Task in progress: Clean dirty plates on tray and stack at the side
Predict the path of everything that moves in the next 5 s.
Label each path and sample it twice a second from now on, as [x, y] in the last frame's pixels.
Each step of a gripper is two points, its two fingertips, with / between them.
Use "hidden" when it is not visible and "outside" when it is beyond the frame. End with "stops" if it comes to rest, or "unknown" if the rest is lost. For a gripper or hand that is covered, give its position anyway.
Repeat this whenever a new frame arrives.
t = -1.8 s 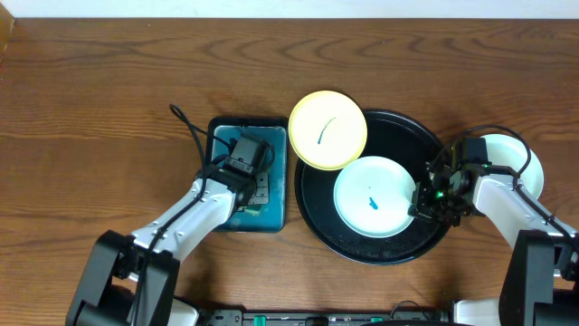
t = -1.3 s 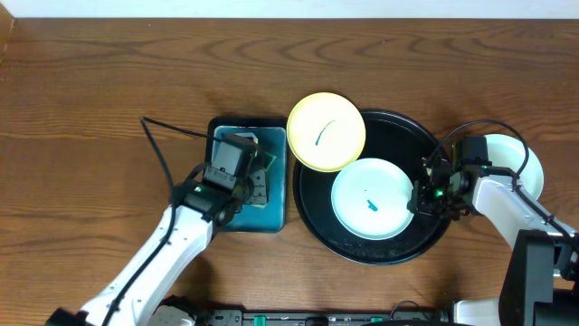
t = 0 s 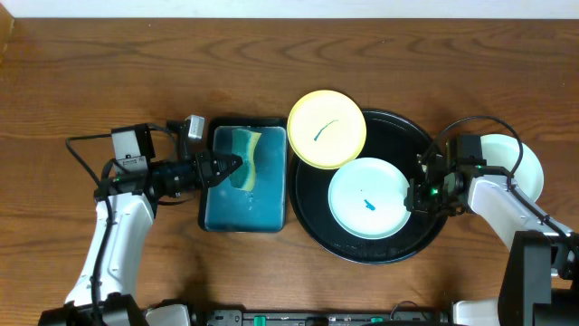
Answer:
green and yellow sponge: [244, 159] [246, 160] [247, 158] [247, 155] [248, 154] [248, 154] [240, 160] [241, 170] [247, 171] [280, 166] [345, 177]
robot's left gripper: [238, 161]/[239, 161] [239, 161]/[240, 161] [241, 155]/[242, 156] [241, 154]/[242, 155] [241, 154]/[242, 155] [241, 155]/[242, 155] [234, 161]/[236, 161] [239, 173]/[241, 173] [245, 181]/[247, 181] [265, 158]/[267, 158] [354, 177]/[356, 177]

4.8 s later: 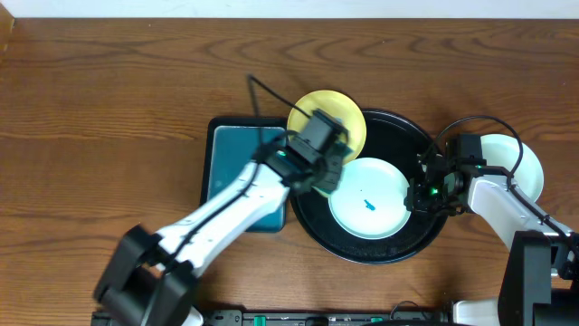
green and yellow sponge: [327, 167] [370, 192] [356, 191] [368, 190] [375, 200] [353, 181] [359, 172] [372, 188] [358, 192] [326, 180] [302, 161]
robot's left gripper: [325, 165]/[327, 166] [369, 193]/[371, 194] [350, 192]/[352, 193] [367, 192]/[370, 193] [376, 205]/[378, 205] [343, 183]/[345, 184] [351, 167]/[353, 168] [379, 200]/[382, 201] [347, 185]/[349, 185] [337, 181]/[339, 181] [279, 159]/[282, 159]

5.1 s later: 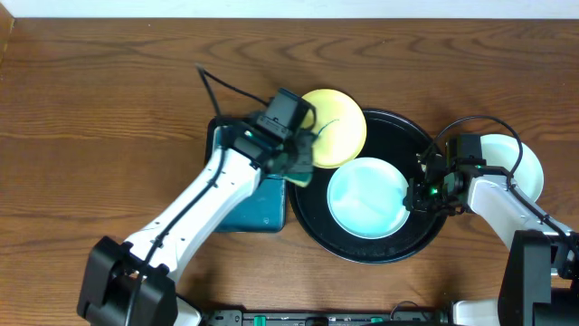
pale green plate: [369, 198] [369, 198] [369, 198] [369, 198] [369, 198] [368, 198] [369, 197] [372, 195] [385, 182] [390, 180] [389, 172]
green and yellow sponge: [298, 157] [365, 176] [373, 191] [352, 184] [322, 178] [275, 176] [247, 178] [248, 186] stops
robot's left gripper: [293, 156]/[296, 156] [364, 175]/[366, 176] [380, 194]/[382, 194] [343, 184]/[345, 184] [320, 169]/[322, 169] [246, 165]/[248, 165] [242, 181]/[244, 181] [234, 185]/[255, 184] [243, 184]/[248, 184] [245, 184]/[247, 183] [233, 187]/[254, 185]
robot's right gripper: [406, 202]/[406, 202] [406, 202]/[406, 202] [406, 202]/[406, 202] [405, 202]/[405, 202] [405, 202]/[405, 202] [405, 202]/[406, 202] [404, 201]/[404, 201] [405, 202]/[405, 202] [429, 181]/[429, 181] [432, 179]/[432, 179] [430, 169]/[430, 169]

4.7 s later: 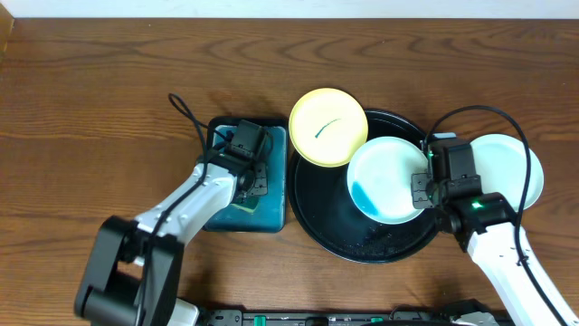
pale green plate: [390, 180] [389, 167] [388, 165] [387, 164] [386, 163] [386, 164] [386, 164] [386, 165] [386, 164] [383, 157] [385, 155]
robot's left gripper: [236, 184]/[253, 183] [237, 188]/[256, 186] [247, 187]/[250, 187] [245, 184]/[255, 184] [239, 180]/[261, 179] [247, 175]/[249, 175] [239, 175]/[259, 173] [241, 179]/[258, 177] [250, 179]/[252, 178] stops
robot's right gripper: [431, 177]/[431, 177] [432, 163]/[432, 163] [424, 158]/[424, 158] [428, 156]/[428, 156] [428, 156]/[428, 156] [428, 157]/[428, 157] [428, 157]/[428, 157] [428, 157]/[428, 157] [428, 157]/[428, 157] [428, 153]/[428, 153] [409, 147]/[409, 147]

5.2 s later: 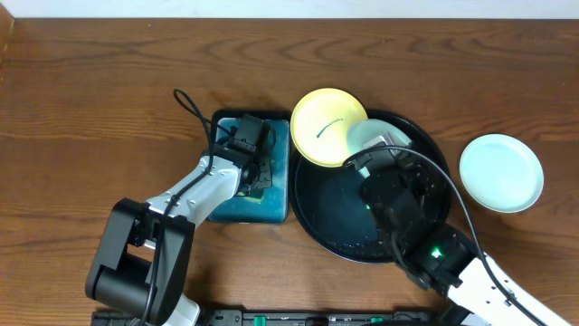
pale green plate: [387, 156] [413, 145] [398, 150] [429, 144] [473, 155] [499, 162] [484, 138] [465, 119] stops
robot's right gripper: [414, 144]/[414, 144] [435, 139]/[435, 139] [429, 149]/[429, 149] [476, 157]/[476, 157] [514, 183]/[514, 183] [517, 186]/[522, 199] [483, 159]/[493, 176] [477, 168]/[477, 168] [479, 153]/[483, 158] [489, 148]/[497, 158] [484, 152]/[491, 161]

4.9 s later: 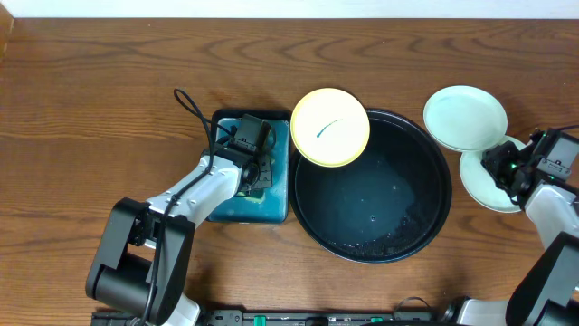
pale green plate: [465, 119] [465, 119] [465, 119] [465, 119] [465, 119] [465, 119] [467, 121] [466, 133] [478, 151] [502, 171] [495, 161]
robot's right gripper: [486, 152]/[493, 160] [483, 150]/[490, 160] [483, 146]/[490, 157] [477, 145]/[486, 157] [480, 146]/[489, 158] [482, 146]/[491, 157] [485, 144]/[493, 156] [482, 155]/[485, 159] [502, 192]/[502, 192] [513, 195]/[518, 209] [509, 183]/[513, 196]

